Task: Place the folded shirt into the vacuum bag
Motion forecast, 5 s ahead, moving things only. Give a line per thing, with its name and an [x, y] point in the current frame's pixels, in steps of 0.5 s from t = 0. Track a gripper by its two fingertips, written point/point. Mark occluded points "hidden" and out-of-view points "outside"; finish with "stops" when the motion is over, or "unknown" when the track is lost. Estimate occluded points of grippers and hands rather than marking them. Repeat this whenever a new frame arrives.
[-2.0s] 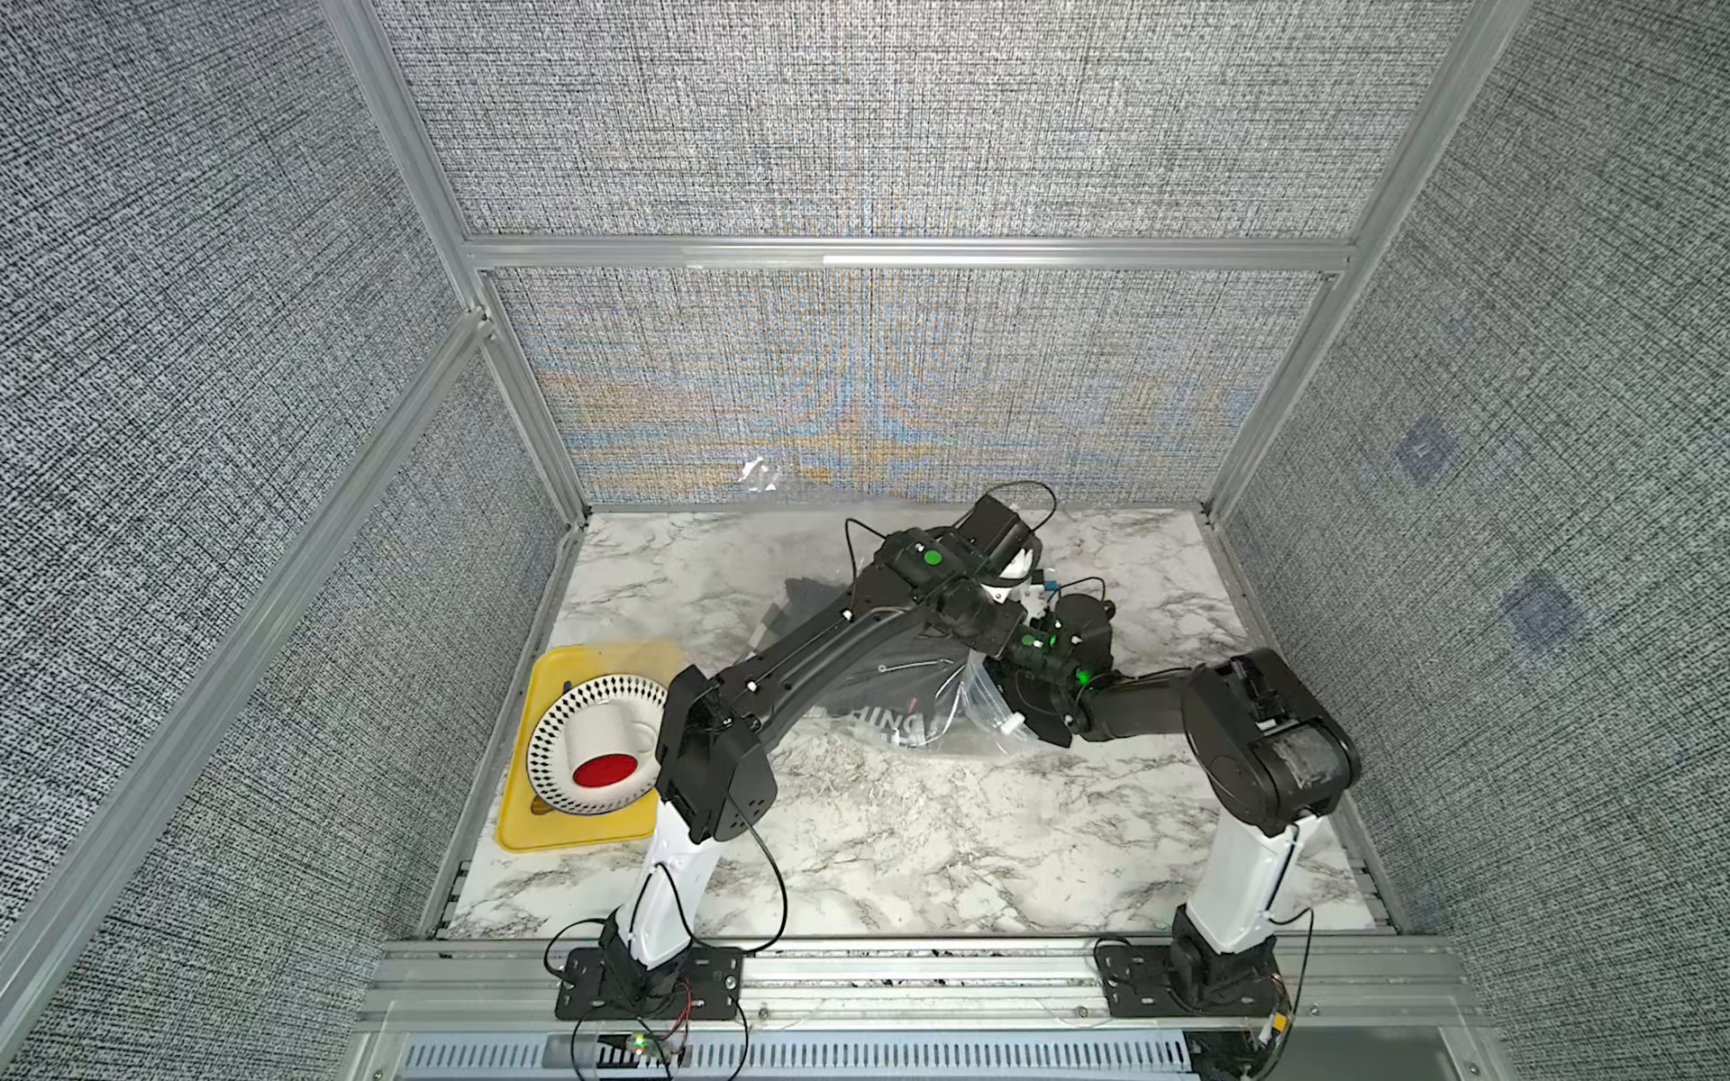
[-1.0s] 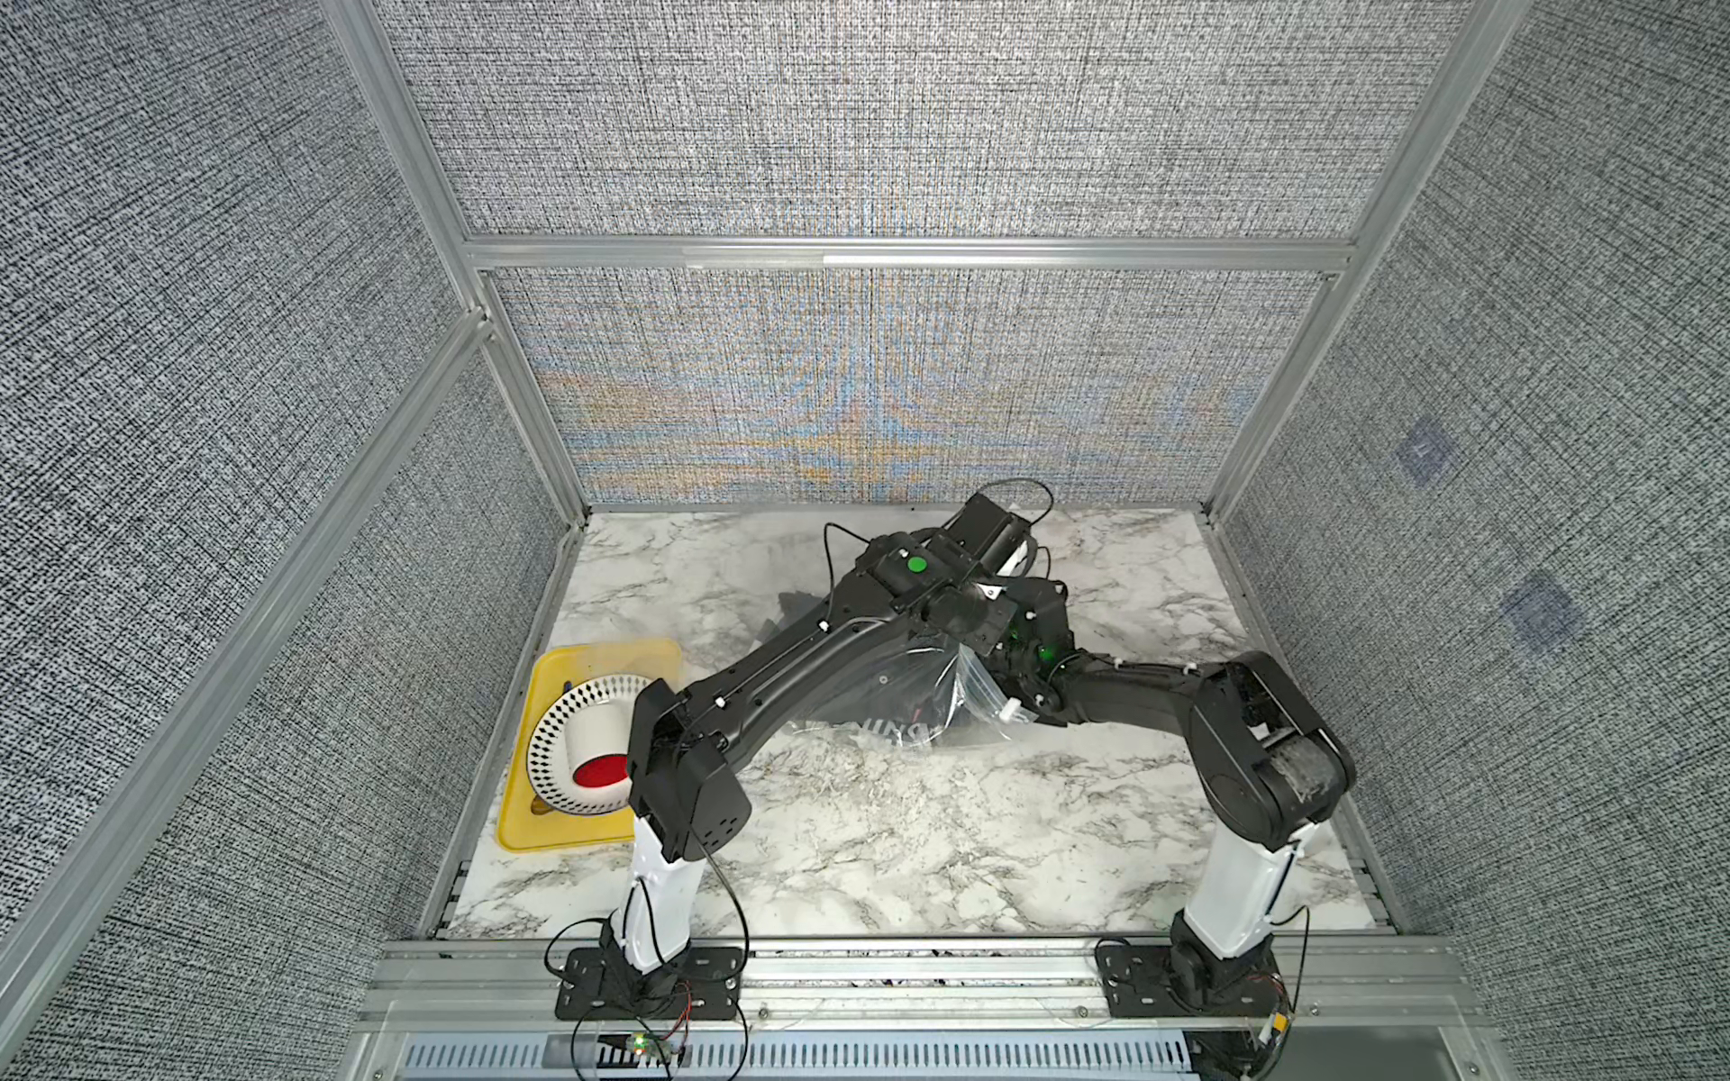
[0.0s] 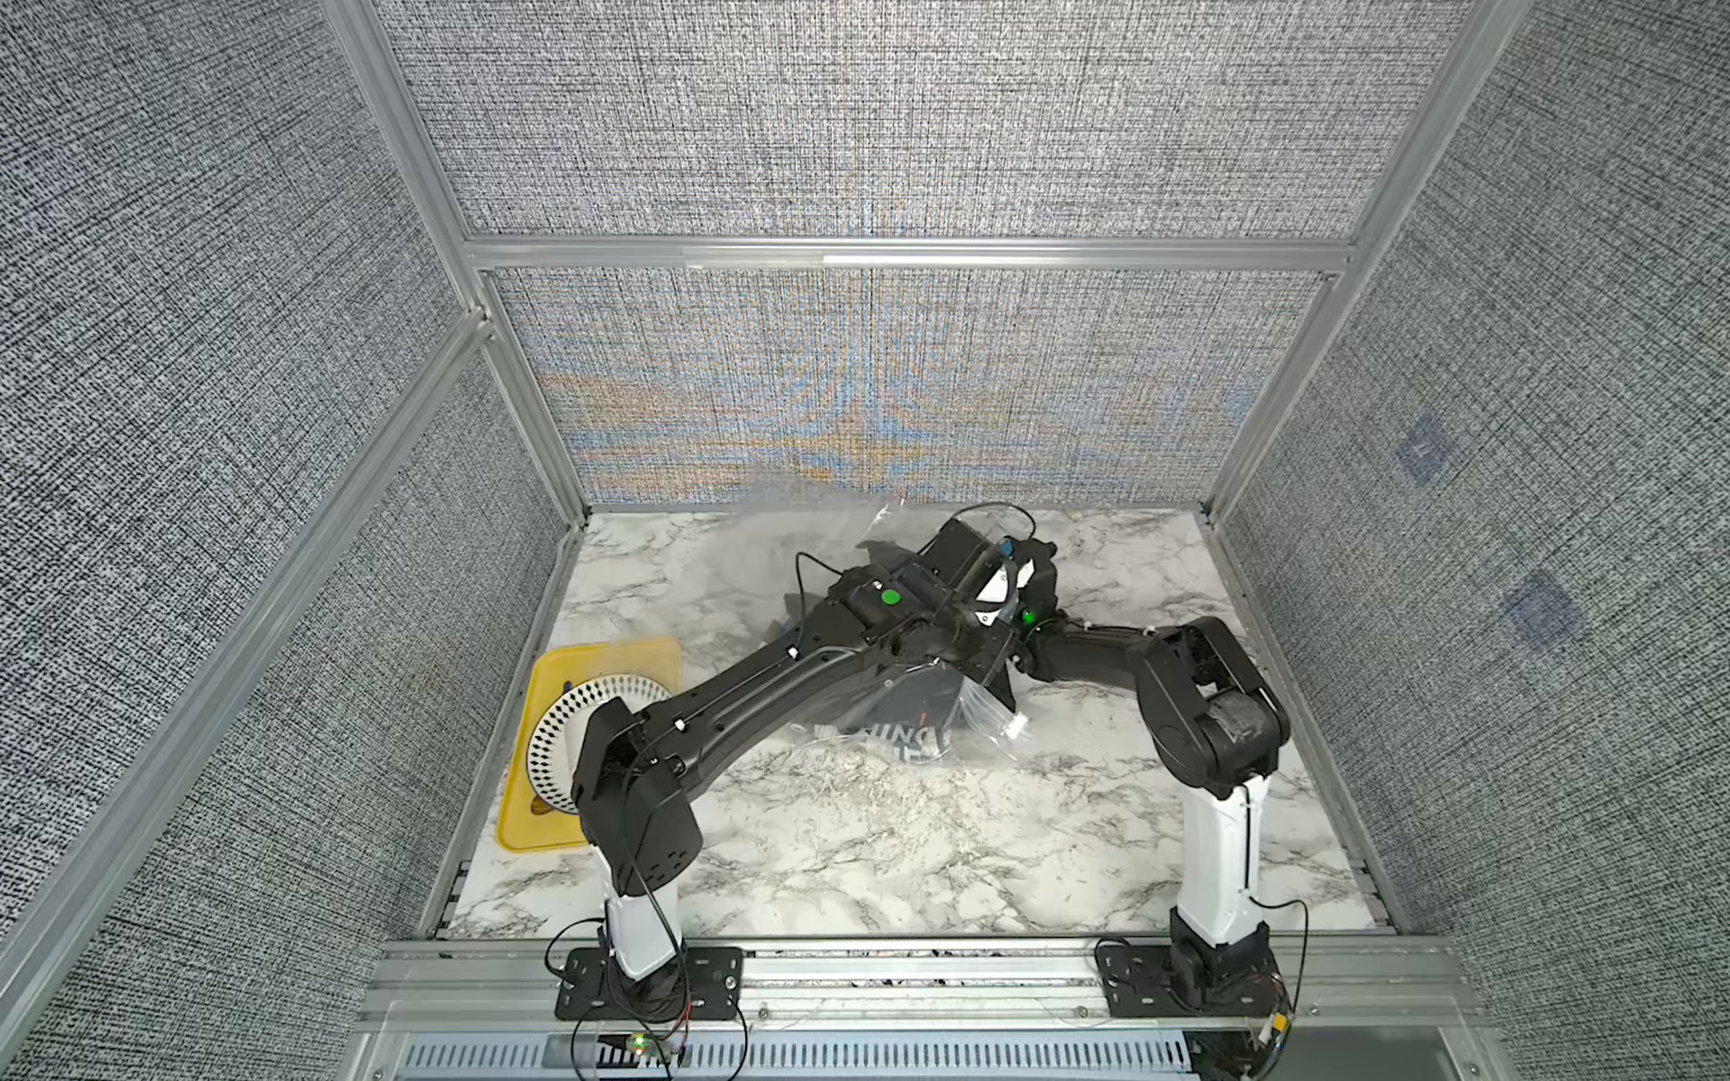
clear plastic vacuum bag: [862, 616] [862, 616] [862, 616] [864, 619] [874, 632] [876, 635] [887, 638] stops
robot's left gripper: [1000, 649]/[1002, 650] [1004, 651]/[1006, 651] [1013, 639]/[1015, 640] [1013, 642]/[1015, 643] [998, 625]/[1000, 626] [999, 628]/[1000, 629] [1014, 617]/[1015, 618] [1008, 628]/[1009, 629] [985, 604]/[987, 605] [971, 593]/[973, 594] [971, 593]/[973, 594]
robot's right gripper: [882, 581]/[882, 584] [875, 563]/[875, 567] [864, 576]/[864, 579] [843, 586]/[843, 589] [844, 607]/[845, 609] [813, 628]/[816, 630] [835, 605]/[859, 620] [846, 654]/[869, 666] [855, 628]/[877, 636] [879, 644]/[906, 652] [915, 654]/[943, 665]

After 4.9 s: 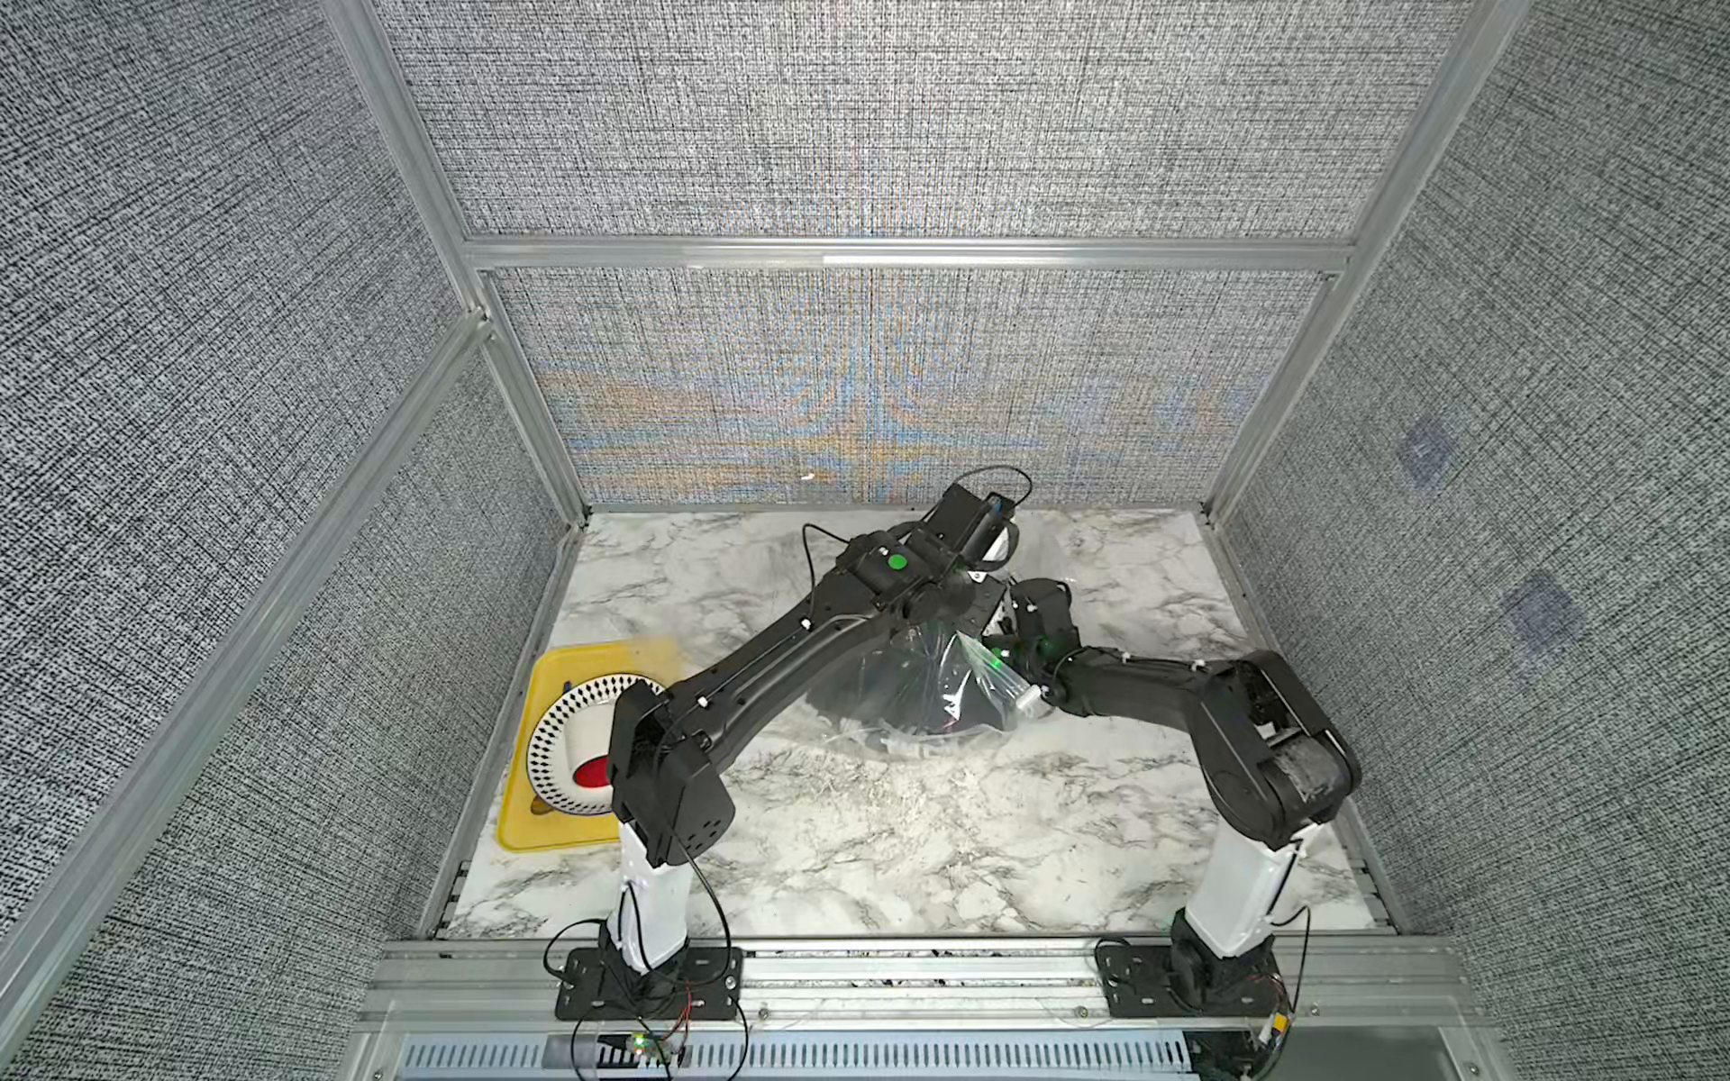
clear plastic vacuum bag: [889, 630] [892, 627] [894, 629] [897, 632] [903, 636] [910, 643] [919, 651] [919, 651] [919, 651] [917, 614] [915, 567]
folded dark shirt: [903, 662] [903, 657] [904, 664] [905, 671] [908, 677] [910, 677] [905, 662] [905, 662] [905, 662] [891, 642] [872, 618]
robot's left gripper: [972, 592]/[973, 593] [977, 594]/[978, 595] [983, 614]/[985, 615] [987, 631]/[989, 632] [992, 641]/[999, 645] [965, 669]/[1001, 696] [934, 742]/[987, 811] [984, 794]/[1018, 879] [989, 782]/[1011, 855] [1010, 792]/[1010, 795] [933, 675]/[935, 676]
robot's right gripper: [909, 647]/[936, 657] [952, 656]/[983, 665] [1053, 615]/[1088, 627] [1092, 629]/[1124, 646] [1059, 612]/[1075, 617] [1091, 626]/[1113, 636] [1086, 617]/[1110, 631] [1086, 594]/[1109, 608] [1089, 599]/[1119, 615] [1088, 598]/[1088, 599] [1061, 523]/[1061, 524]

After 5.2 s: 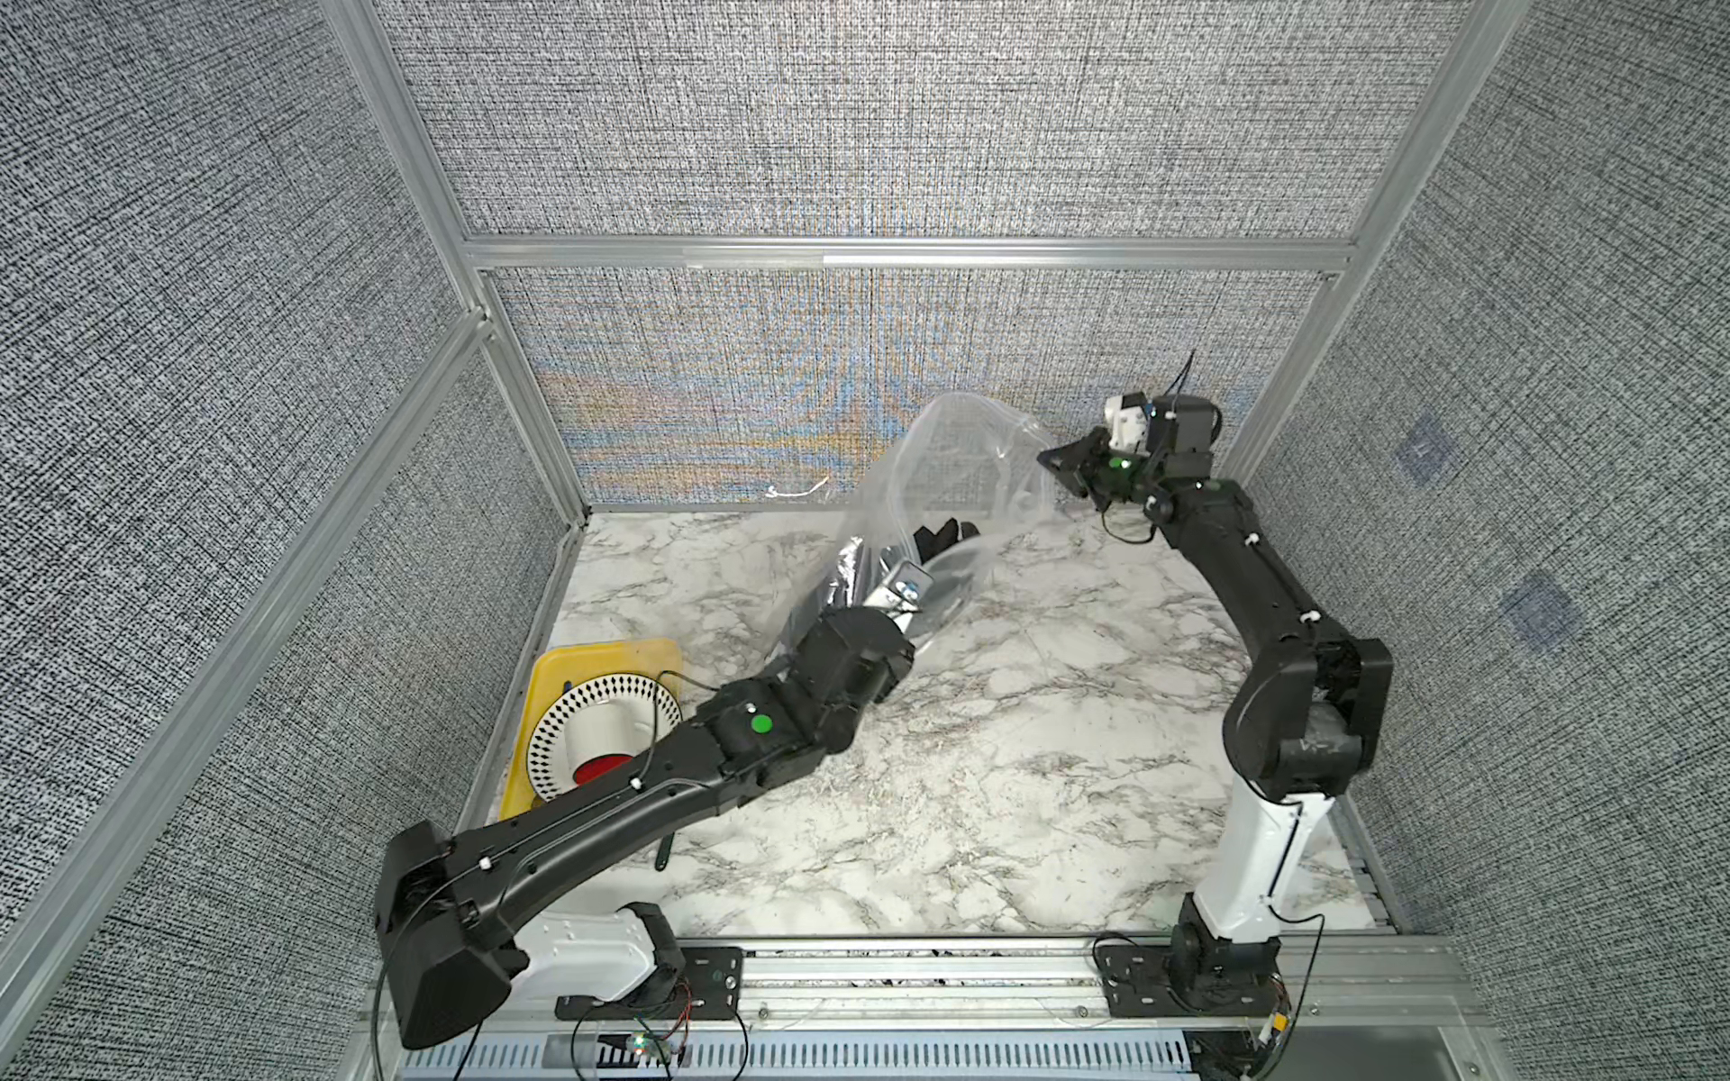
clear plastic vacuum bag: [914, 549] [930, 562] [933, 516] [955, 577] [1009, 671] [1022, 692] [1000, 678] [946, 657] stops
folded dark shirt: [865, 608] [876, 611] [819, 595] [875, 622] [932, 638] [943, 643] [933, 630] [878, 597] [867, 594] stops
robot's left gripper: [876, 606]/[878, 607] [905, 626]/[906, 627] [915, 541]/[917, 542] [978, 650]/[979, 652] [1015, 715]/[1044, 760] [930, 644]/[985, 664] [882, 612]/[930, 612] [835, 588]/[882, 582] [896, 626]/[950, 628] [919, 741]/[974, 753] [887, 754]/[945, 766]
robot's right gripper: [1044, 454]/[1044, 455] [1078, 503]/[1078, 504] [1099, 429]/[1099, 430] [1131, 561]/[1131, 563] [1213, 649]/[1214, 651] [1213, 661]/[1214, 663] [1185, 662]/[1187, 664] [1131, 668]/[1134, 673] [1172, 623]/[1216, 666] [1061, 595]/[1091, 616] [1090, 614]/[1134, 635]

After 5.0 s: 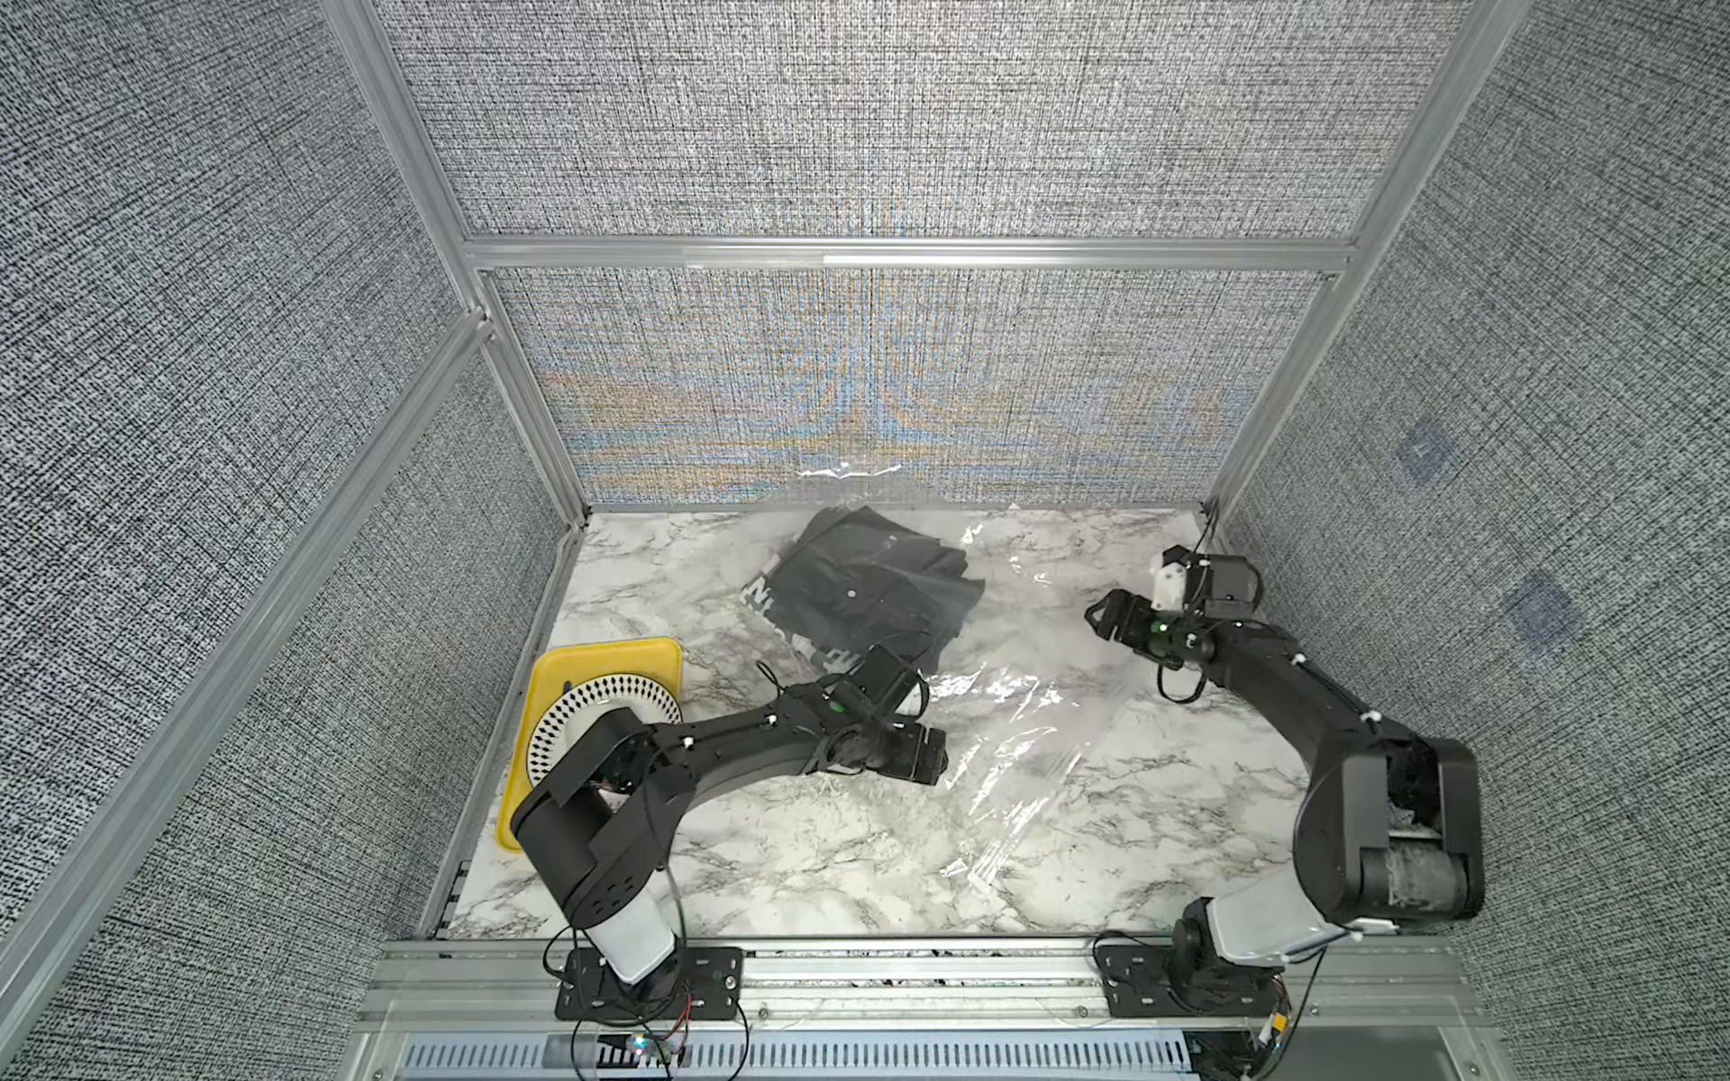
clear plastic vacuum bag: [935, 651] [935, 651] [935, 655] [937, 660] [941, 667] [945, 673] [946, 676] [943, 676] [930, 674] [909, 671] [888, 668]
robot's left gripper: [887, 754]/[945, 766] [914, 695]/[972, 707] [867, 723]/[921, 725] [833, 710]/[889, 710] [860, 732]/[916, 734] [869, 757]/[931, 770] [822, 829]/[887, 830] [888, 822]/[938, 815] [915, 793]/[917, 792] [871, 679]/[872, 678] [822, 682]/[823, 681]
robot's right gripper: [1090, 614]/[1134, 635] [1147, 608]/[1174, 632] [1088, 610]/[1111, 624] [1075, 631]/[1094, 639] [1106, 641]/[1107, 641] [1108, 622]/[1144, 637] [1025, 708]/[1059, 719] [1020, 732]/[1054, 745] [1016, 716]/[1048, 724] [964, 726]/[1010, 687] [910, 780]/[953, 704]

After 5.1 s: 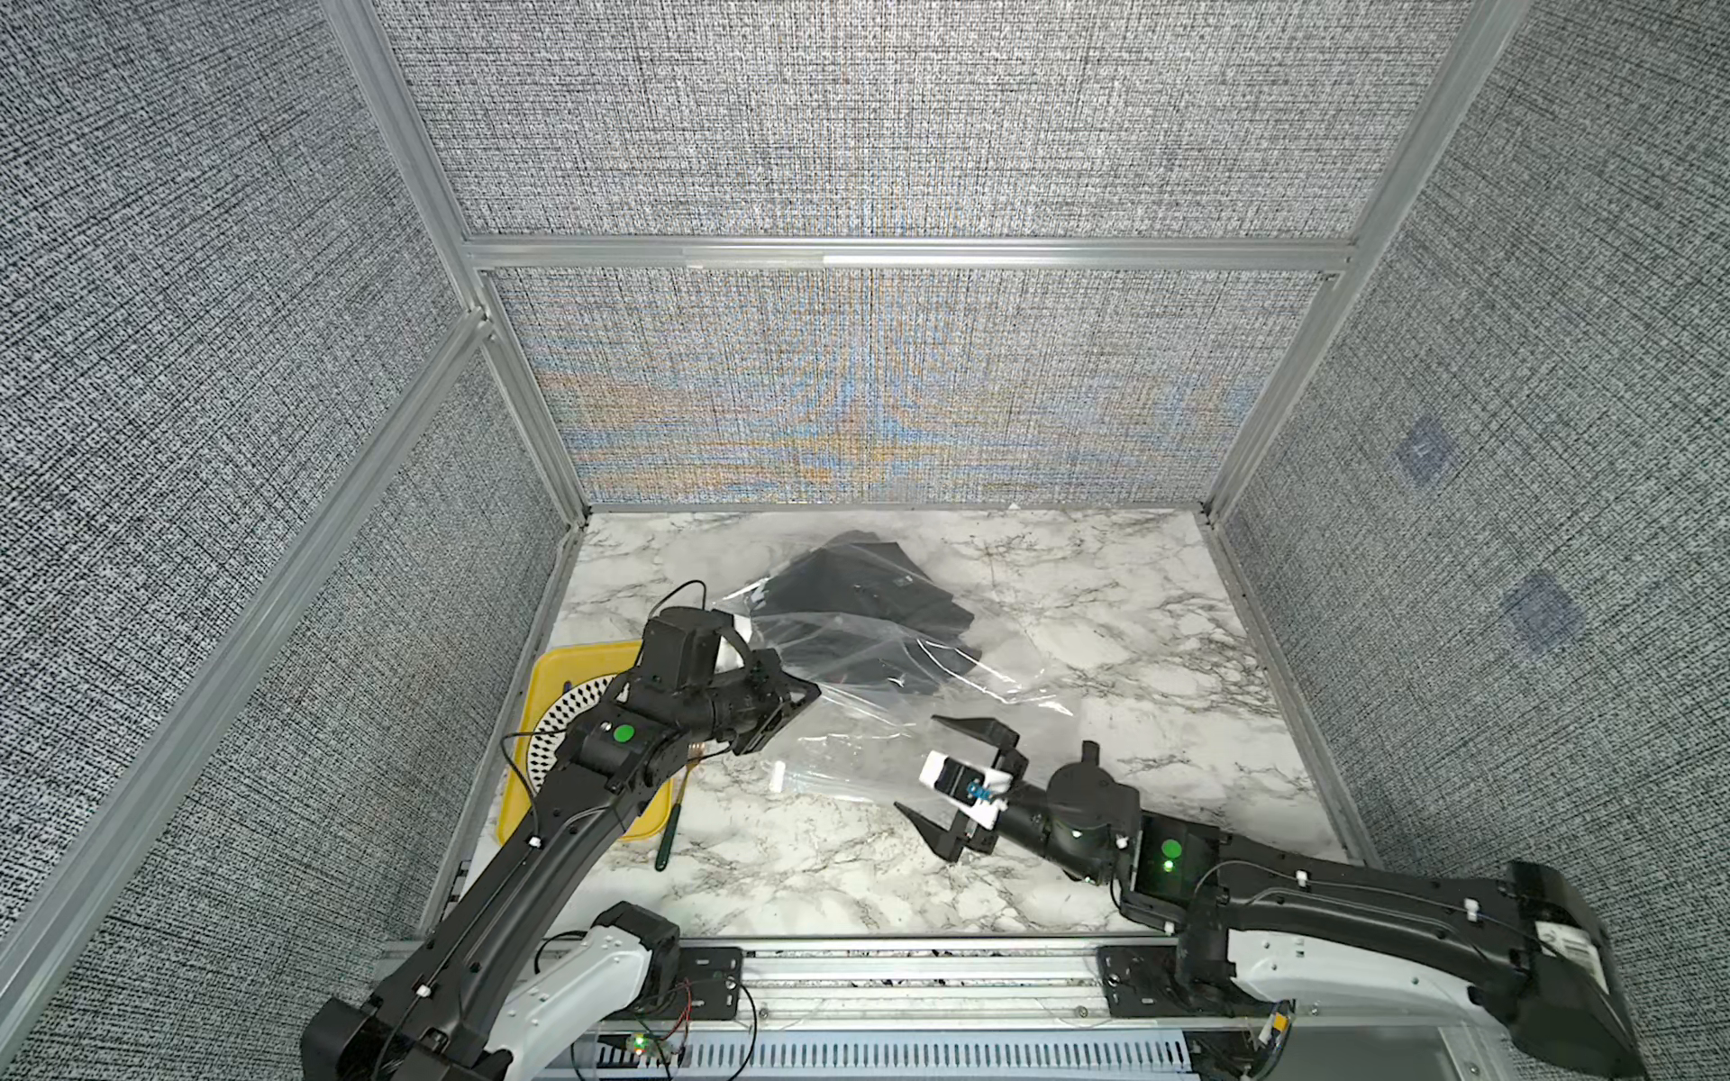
clear plastic vacuum bag: [884, 668] [884, 673] [884, 673] [881, 646] [878, 632] [875, 619] [873, 608] [873, 608] [874, 605] [874, 590] [850, 582]
robot's left gripper: [817, 691]/[818, 689] [808, 706]/[808, 704] [805, 708]/[806, 707] [741, 702]/[786, 651] [736, 639]/[794, 642] [845, 598]/[873, 653] [888, 579]/[896, 627] [899, 585]/[905, 618] [913, 600]/[913, 601] [864, 555]/[865, 556] [769, 488]/[770, 488]
robot's right gripper: [897, 801]/[934, 720] [856, 854]/[867, 793] [850, 804]/[853, 791] [874, 720]/[875, 717] [935, 634]/[937, 632] [969, 615]/[970, 614] [968, 582]/[968, 581] [971, 581]/[972, 580] [971, 582]/[972, 580] [985, 586]/[1009, 545] [961, 674]/[996, 605]

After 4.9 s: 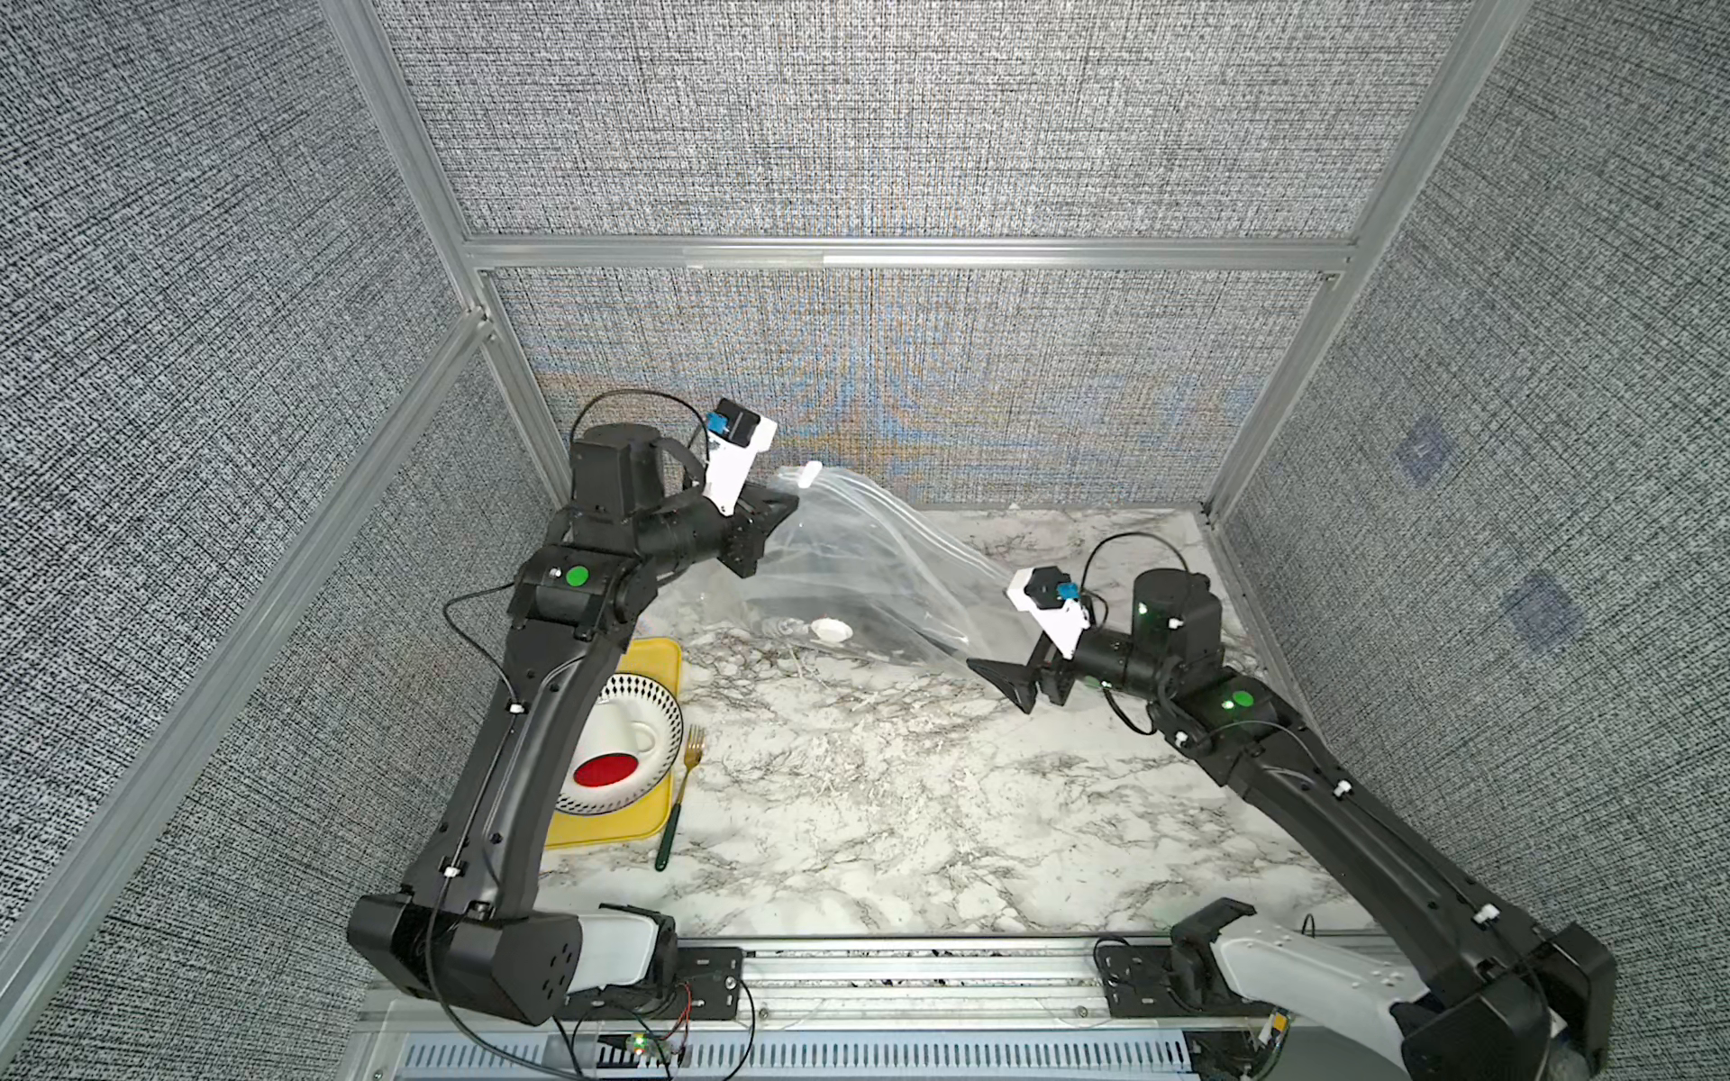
clear plastic vacuum bag: [857, 581] [821, 581] [787, 570] [790, 562] [808, 532] [822, 416] [857, 365] [882, 543] [890, 665] [907, 689] [925, 651]
folded dark shirt: [857, 586] [827, 586] [803, 584] [806, 582] [825, 573] [849, 543] [878, 519] [897, 625] [905, 695] [916, 699] [933, 673]
robot's left gripper: [794, 499]/[795, 500] [689, 480]/[691, 480] [658, 450]/[659, 450] [660, 447]/[662, 447] [639, 440]/[641, 440] [568, 279]/[569, 279] [574, 150]/[575, 151] [645, 426]/[646, 426] [680, 604]/[682, 603] [740, 666]/[741, 665] [775, 542]/[776, 542]
robot's right gripper: [970, 659]/[1005, 594] [962, 728]/[1002, 654] [947, 752]/[969, 703] [923, 750]/[932, 727] [1037, 584]/[1039, 583] [1098, 308]/[1099, 307] [1172, 172]/[1174, 170] [1159, 461]/[1161, 460] [1102, 610]/[1103, 610] [1088, 643]/[1088, 643] [1095, 531]/[1096, 531]

